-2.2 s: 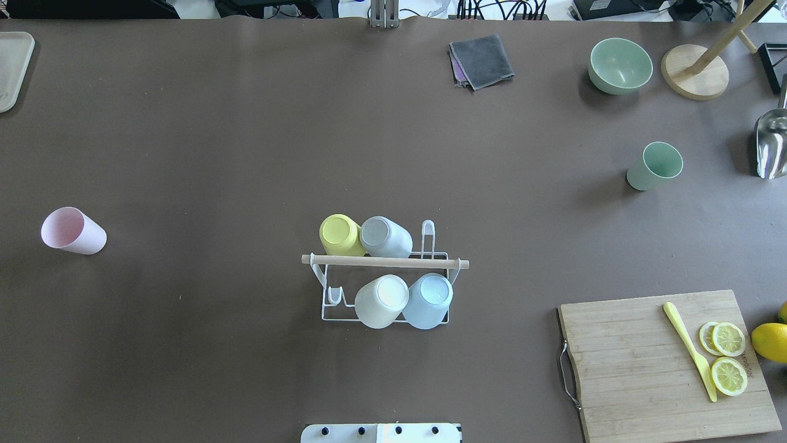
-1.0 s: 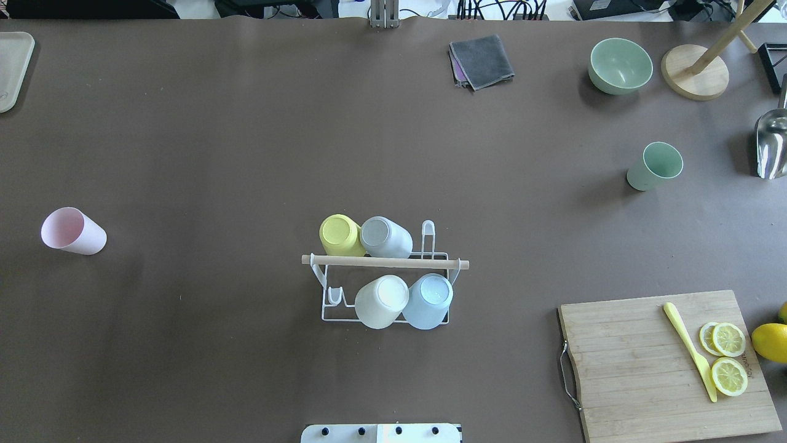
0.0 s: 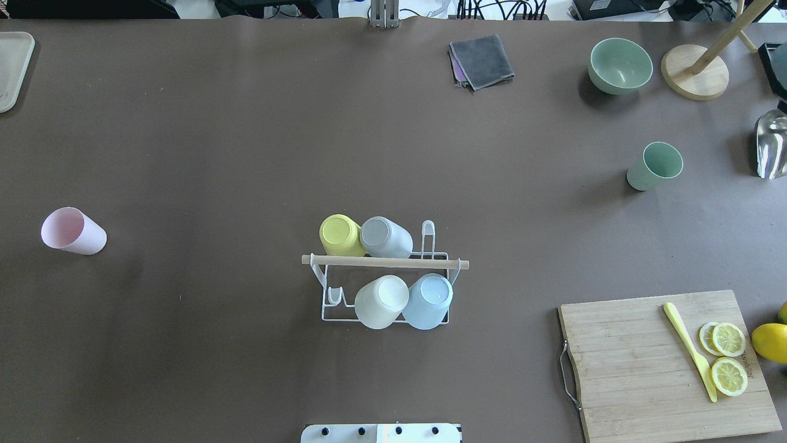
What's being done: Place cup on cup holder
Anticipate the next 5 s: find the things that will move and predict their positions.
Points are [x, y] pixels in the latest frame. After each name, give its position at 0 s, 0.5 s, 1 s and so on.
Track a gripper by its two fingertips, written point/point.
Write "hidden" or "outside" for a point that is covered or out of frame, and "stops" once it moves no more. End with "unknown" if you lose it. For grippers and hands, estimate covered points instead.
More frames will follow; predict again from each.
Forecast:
robot's left gripper: outside outside outside outside outside/[1, 131] [22, 147]/[69, 170] [59, 173]/[101, 195] [64, 196]/[105, 213] [61, 207]/[103, 221] [58, 216]/[100, 230] [55, 227]/[95, 241]
robot's right gripper: outside [702, 99]/[746, 71] [636, 113]/[672, 82] [624, 145]/[647, 111] [630, 162]/[641, 126] [623, 171]/[629, 136] [624, 173]/[626, 137] [628, 179]/[627, 143] [638, 185]/[637, 148] [644, 187]/[642, 151] [647, 194]/[644, 157]

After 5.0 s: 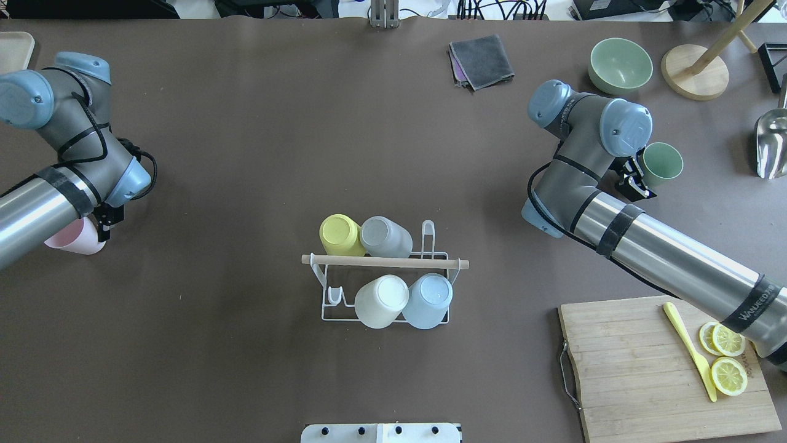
pink cup: [74, 231] [67, 232] [60, 230] [57, 191] [72, 151] [133, 109] [178, 79] [209, 89] [257, 173] [300, 252] [321, 268]
mint green cup: [654, 166] [655, 167] [661, 170] [666, 173] [671, 175] [679, 174] [691, 165] [703, 148] [692, 128] [662, 106] [633, 85]
robot's left gripper: [55, 228]/[95, 241] [55, 236]/[84, 245] [49, 223]/[79, 233] [51, 183]/[82, 198] [64, 145]/[93, 166] [135, 89]/[161, 113] [190, 45]/[212, 69] [200, 49]/[217, 77] [274, 147]/[287, 179] [307, 229]/[320, 269] [332, 248]/[347, 289]
robot's right gripper: [647, 194]/[644, 158] [651, 194]/[648, 157] [660, 199]/[656, 163] [662, 199]/[658, 164] [668, 201]/[664, 167] [676, 201]/[672, 169] [685, 192]/[682, 162] [704, 173]/[701, 142] [691, 157]/[692, 124] [651, 135]/[657, 100] [607, 115]/[623, 81]

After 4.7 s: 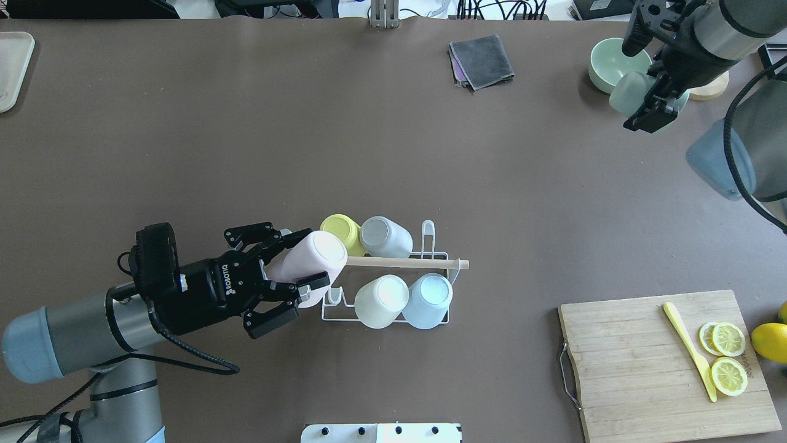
pink cup: [306, 267] [335, 268] [337, 269] [334, 271] [332, 278] [331, 285] [330, 293] stops
mint green cup: [644, 96] [623, 75] [591, 69] [547, 84] [506, 114] [466, 145] [432, 175] [425, 188] [422, 198] [422, 204] [428, 227]
robot's left gripper: [316, 242]/[331, 283] [343, 246]/[359, 286] [341, 243]/[358, 282] [338, 246]/[355, 285] [340, 248]/[357, 286] [338, 253]/[355, 290] [316, 241]/[343, 294] [314, 238]/[342, 292] [308, 204]/[339, 256] [273, 162]/[298, 209] [226, 158]/[253, 195]
robot's right gripper: [624, 124]/[634, 90] [598, 100]/[618, 68] [568, 63]/[596, 40] [522, 87]/[549, 65] [457, 113]/[486, 89] [419, 151]/[451, 128] [400, 180]/[433, 156] [393, 196]/[425, 172] [392, 205]/[424, 181] [392, 210]/[424, 187] [389, 218]/[430, 189]

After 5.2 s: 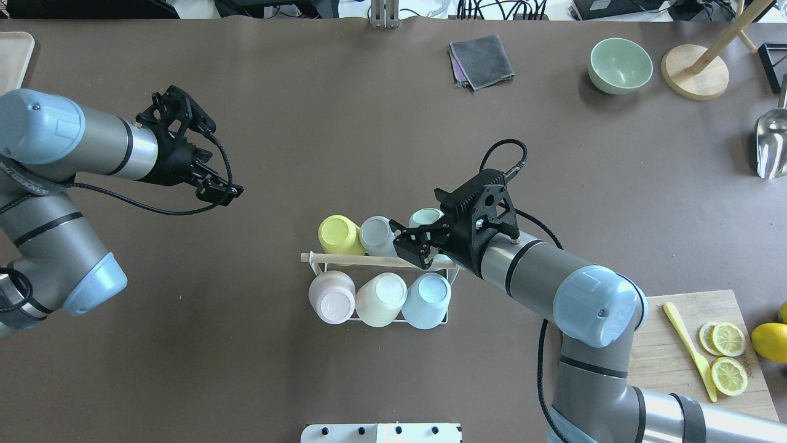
robot's left gripper: [207, 158]/[236, 192] [144, 155]/[180, 181] outside/[50, 161] outside outside outside outside outside stops
robot's right gripper: [388, 220]/[430, 190] [386, 222]/[429, 192] [408, 200]/[452, 168] [512, 164]/[554, 137] [652, 193]/[700, 181] outside outside outside stops

